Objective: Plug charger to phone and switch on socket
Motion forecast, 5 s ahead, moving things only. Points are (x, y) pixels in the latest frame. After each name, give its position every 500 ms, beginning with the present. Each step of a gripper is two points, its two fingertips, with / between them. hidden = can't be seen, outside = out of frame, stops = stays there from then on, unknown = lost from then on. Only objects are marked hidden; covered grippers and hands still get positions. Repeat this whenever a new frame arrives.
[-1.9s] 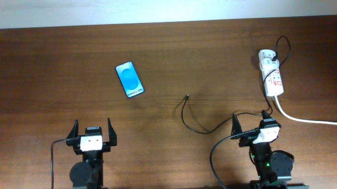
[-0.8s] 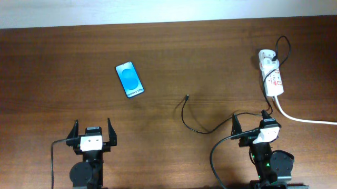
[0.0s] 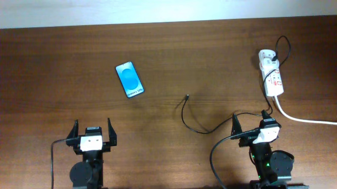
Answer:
robot's left gripper: (78, 122)/(108, 120) (78, 121)/(107, 119) (84, 123)/(112, 121) (94, 86)/(121, 87) (100, 92)/(126, 91) (107, 82)/(132, 78) (111, 86)/(135, 81) (117, 92)/(141, 86) (119, 84)/(141, 76) (119, 82)/(139, 74) (128, 86)/(138, 82)

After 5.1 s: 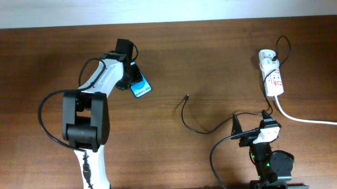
robot's left gripper: (129, 86)/(138, 82) (126, 89)/(145, 80) (128, 87)/(145, 74) (129, 86)/(146, 73) (125, 93)/(145, 84) (125, 83)/(146, 78) (124, 81)/(145, 76) (124, 81)/(145, 76) (122, 83)/(143, 78) stops

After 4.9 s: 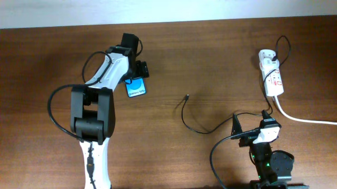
blue-screen Galaxy smartphone: (134, 80) (134, 80) (132, 80) (134, 89) (137, 92) (146, 93) (155, 92) (162, 91) stops
robot's left gripper: (122, 83)/(143, 79) (122, 83)/(143, 79) (124, 83)/(141, 80) (125, 90)/(142, 86) (129, 92)/(146, 88) (137, 92)/(154, 86) (151, 93)/(166, 83) (155, 93)/(170, 82) stops

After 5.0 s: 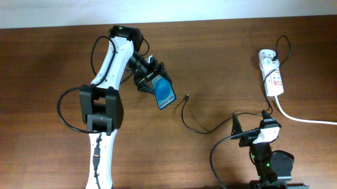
blue-screen Galaxy smartphone: (163, 91) (160, 90) (152, 87) (146, 79) (147, 74) (156, 72) (168, 72) (172, 72) (163, 72) (156, 73) (152, 72)
robot's left gripper: (156, 93)/(171, 82) (154, 91)/(169, 81) (143, 86)/(160, 80) (136, 76)/(154, 71) (137, 73)/(155, 67) (153, 71)/(170, 63) (165, 70)/(180, 60) (165, 70)/(180, 60) (151, 70)/(168, 63) (147, 70)/(165, 63) (143, 71)/(161, 65)
robot's right gripper: (235, 115)/(262, 111) (235, 115)/(262, 111) (235, 115)/(262, 111) (235, 115)/(262, 111) (235, 115)/(262, 111) (235, 115)/(262, 111) (235, 115)/(262, 111) (235, 115)/(262, 111) (235, 115)/(262, 111) (232, 110)/(253, 110) (214, 103)/(231, 112)

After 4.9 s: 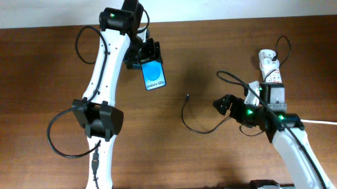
blue-screen Galaxy smartphone: (152, 71) (154, 77) (155, 82) (164, 81) (171, 81) (172, 81) (178, 79) (181, 80) (181, 83) stops
robot's left gripper: (143, 68)/(161, 62) (144, 81)/(161, 73) (146, 82)/(163, 72) (158, 82)/(172, 70) (164, 82)/(177, 68) (169, 81)/(183, 68) (124, 60)/(141, 44) (83, 60)/(112, 51) (65, 83)/(92, 67) (139, 81)/(150, 66) (140, 81)/(154, 68)
robot's right gripper: (215, 102)/(232, 111) (211, 100)/(225, 112) (198, 99)/(215, 103) (175, 91)/(194, 95) (173, 79)/(183, 81) (178, 77)/(178, 77) (187, 76)/(187, 76) (186, 81)/(186, 81) (185, 81)/(185, 81) (186, 83)/(186, 83) (186, 84)/(186, 84)

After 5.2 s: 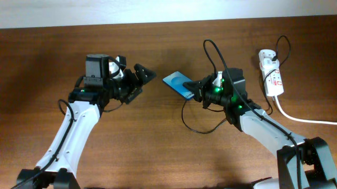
blue-screen Galaxy smartphone: (182, 86) (166, 83) (160, 89) (160, 85) (155, 81) (145, 78) (148, 81) (138, 82) (128, 79) (154, 74) (162, 69)
black charger cable plug: hidden hidden hidden hidden hidden (187, 98) (187, 98) hidden hidden (185, 104) (165, 101)
robot's left gripper: (141, 89)/(154, 74) (155, 97)/(159, 75) (151, 85)/(152, 75) (152, 83)/(153, 77) (153, 80)/(153, 78) (129, 71)/(129, 70) (152, 76)/(152, 76) (128, 74)/(128, 73) (128, 74)/(128, 73) (153, 67)/(153, 66) (162, 62)/(162, 61)
robot's right gripper: (186, 84)/(186, 84) (168, 83)/(168, 84) (161, 88)/(161, 88) (161, 86)/(161, 86) (159, 81)/(159, 87) (168, 84)/(181, 92) (197, 80)/(218, 91) (181, 100)/(194, 103) (185, 100)/(186, 100) (185, 115)/(186, 115) (166, 111)/(167, 111)

